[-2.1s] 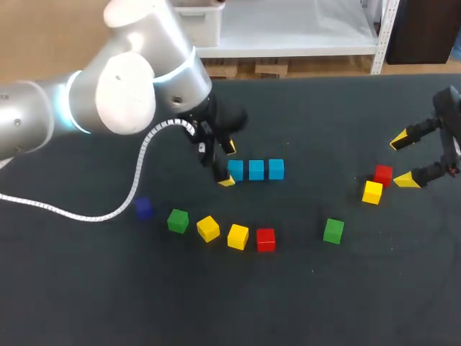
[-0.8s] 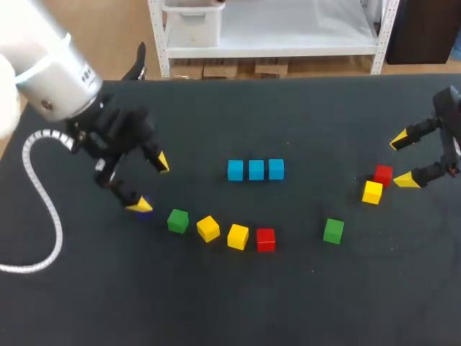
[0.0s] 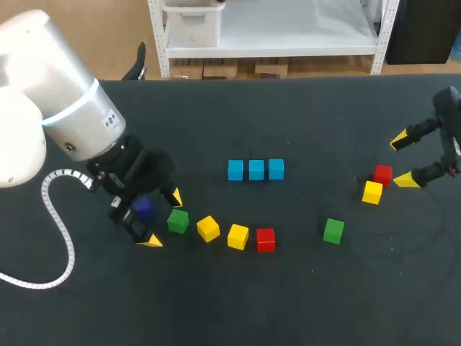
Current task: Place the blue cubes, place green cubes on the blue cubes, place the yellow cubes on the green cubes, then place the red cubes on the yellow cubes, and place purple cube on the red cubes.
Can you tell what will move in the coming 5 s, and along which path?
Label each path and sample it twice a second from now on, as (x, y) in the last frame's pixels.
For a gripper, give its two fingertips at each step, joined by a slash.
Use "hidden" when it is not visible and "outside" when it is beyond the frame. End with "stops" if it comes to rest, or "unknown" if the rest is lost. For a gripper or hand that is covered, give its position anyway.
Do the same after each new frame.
green cube: (178, 221) (178, 221) (178, 221) (179, 205) (181, 180) (203, 159) (227, 155) (240, 155) (246, 156) stops
robot's left gripper: (178, 206)/(159, 243) (184, 203)/(165, 239) (187, 206)/(171, 237) (181, 213)/(175, 224) (180, 175)/(178, 187) (203, 152)/(201, 164) (227, 151)/(225, 162) (240, 150)/(238, 161) (245, 153)/(244, 163) stops

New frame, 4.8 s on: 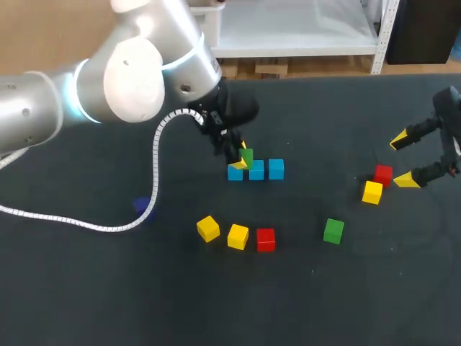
robot's left gripper: (244, 155)/(243, 165) (244, 156)/(243, 166) (245, 155)/(243, 168) (243, 141)/(242, 170) (206, 123)/(202, 153) (176, 125)/(172, 156) (155, 128)/(146, 161) (151, 127)/(139, 160) stops
robot's right gripper: (397, 181)/(394, 147) (397, 181)/(394, 147) (397, 181)/(394, 147) (397, 181)/(394, 147) (397, 181)/(394, 147) (397, 181)/(394, 147) (397, 181)/(394, 147) (397, 181)/(394, 147) (385, 194)/(365, 158) (390, 207)/(353, 176) (383, 194)/(336, 175)

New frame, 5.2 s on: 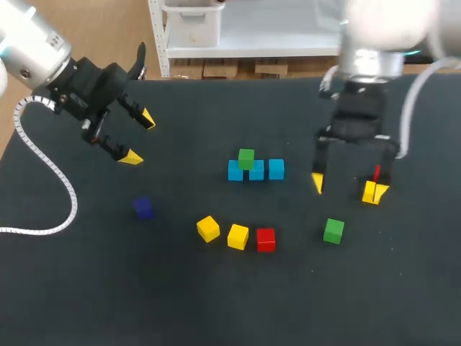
green cube: (333, 231) (333, 231) (333, 231) (333, 231) (333, 231) (333, 231) (330, 225) (324, 214) (325, 211) (325, 207) (318, 200)
robot's right gripper: (371, 201)/(322, 191) (366, 211)/(317, 209) (368, 216)/(320, 207) (362, 228)/(316, 218) (353, 232)/(307, 222) (343, 233)/(318, 227) (343, 236)/(328, 232) (333, 221)/(319, 214) (320, 215)/(309, 205) (332, 211)/(319, 202) (330, 209)/(317, 201)

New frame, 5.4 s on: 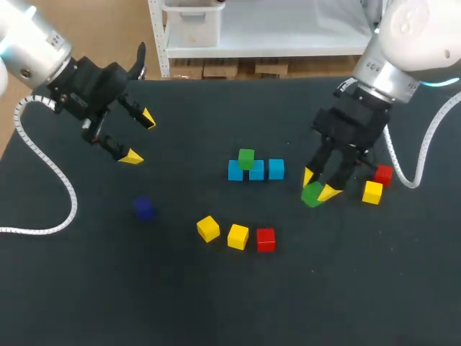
green cube: (313, 194) (301, 188) (288, 182) (281, 173) (275, 164) (270, 159) stops
robot's right gripper: (319, 199)/(308, 190) (299, 193)/(295, 181) (289, 187)/(287, 175) (279, 172)/(277, 161) (274, 166)/(273, 155) (271, 164)/(270, 153) stops

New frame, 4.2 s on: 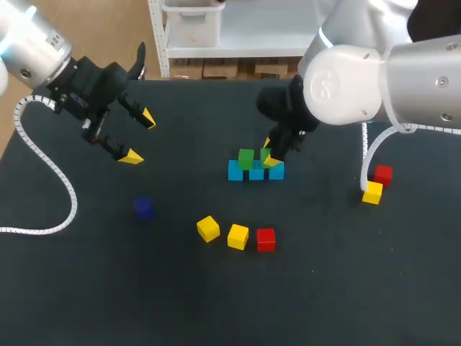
robot's right gripper: (268, 163)/(267, 153) (268, 164)/(267, 154) (269, 166)/(267, 151) (269, 174)/(266, 146) (270, 179)/(266, 150) (272, 181)/(268, 152) (272, 183)/(268, 154) (276, 169)/(277, 140) (309, 171)/(308, 138) (337, 184)/(336, 149) (364, 200)/(359, 162)

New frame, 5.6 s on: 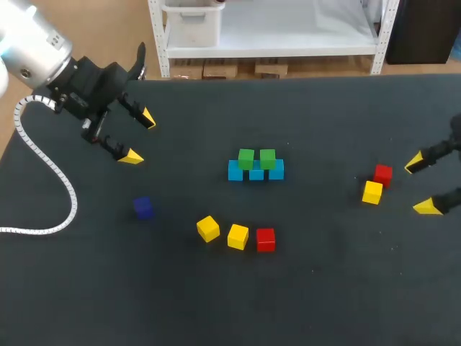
yellow cube: (238, 236) (238, 236) (238, 236) (238, 236) (238, 236) (238, 236) (238, 236) (238, 235) (240, 209) (242, 176) (243, 150)
robot's left gripper: (151, 127)/(140, 159) (151, 127)/(140, 159) (177, 148)/(154, 183) (205, 169)/(184, 205) (230, 202)/(207, 239) (244, 213)/(225, 249) (243, 211)/(228, 246) (240, 226)/(235, 242) (235, 203)/(231, 216) (228, 151)/(224, 164) (248, 139)/(245, 151)

